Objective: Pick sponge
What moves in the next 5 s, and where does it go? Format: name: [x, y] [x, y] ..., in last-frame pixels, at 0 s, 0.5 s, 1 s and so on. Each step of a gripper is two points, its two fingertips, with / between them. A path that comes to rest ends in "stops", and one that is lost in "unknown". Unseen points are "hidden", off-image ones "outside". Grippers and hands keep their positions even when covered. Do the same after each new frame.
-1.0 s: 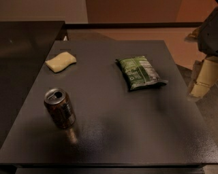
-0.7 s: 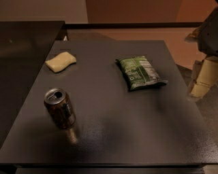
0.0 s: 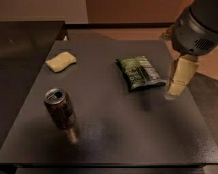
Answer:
robot gripper: [169, 98]/[160, 39] [139, 93]/[127, 35] [116, 86]/[101, 33] [100, 78]/[82, 33] [89, 72]/[69, 38] [80, 69]/[64, 41] [75, 68]/[60, 47] [71, 68]/[58, 51] [69, 70]/[57, 55] [69, 72]/[57, 57] [68, 71]/[58, 58]

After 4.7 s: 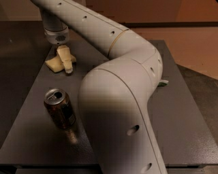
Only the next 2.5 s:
yellow sponge: [61, 62] [60, 63] [60, 63] [59, 53] [59, 44] [59, 38]
robot gripper: [69, 72]/[57, 57] [68, 70]/[58, 58] [66, 68]/[60, 59] [67, 59]/[60, 49] [67, 50]/[60, 40] [67, 44]/[60, 34]

